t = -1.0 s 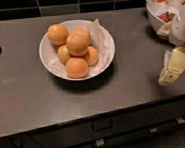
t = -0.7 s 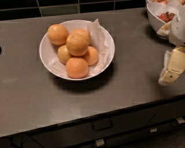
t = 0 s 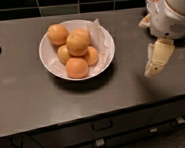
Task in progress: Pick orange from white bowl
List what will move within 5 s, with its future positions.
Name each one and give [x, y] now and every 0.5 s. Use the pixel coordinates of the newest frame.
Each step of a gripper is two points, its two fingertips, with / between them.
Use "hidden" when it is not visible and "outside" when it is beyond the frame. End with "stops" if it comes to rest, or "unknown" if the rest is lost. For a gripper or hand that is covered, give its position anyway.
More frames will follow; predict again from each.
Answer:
robot gripper: [148, 75]/[140, 25] [131, 69]/[120, 20] [123, 65]/[113, 17] [113, 62]/[104, 16] [106, 61]/[98, 16] [100, 60]/[91, 17] [93, 61]/[84, 18] [87, 62]/[78, 19] [85, 63]/[77, 23] [83, 62]/[77, 28] [82, 61]/[76, 30]

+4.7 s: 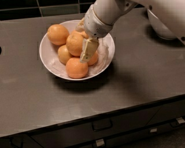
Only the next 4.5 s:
robot gripper: [83, 61]/[77, 29] [82, 61]/[76, 31] [82, 60]/[76, 31] [80, 59]/[74, 30] [79, 59]/[73, 32] [79, 60]/[74, 34] [80, 59]/[75, 37] [80, 57]/[76, 39] [80, 57]/[76, 39] [81, 57]/[76, 36]

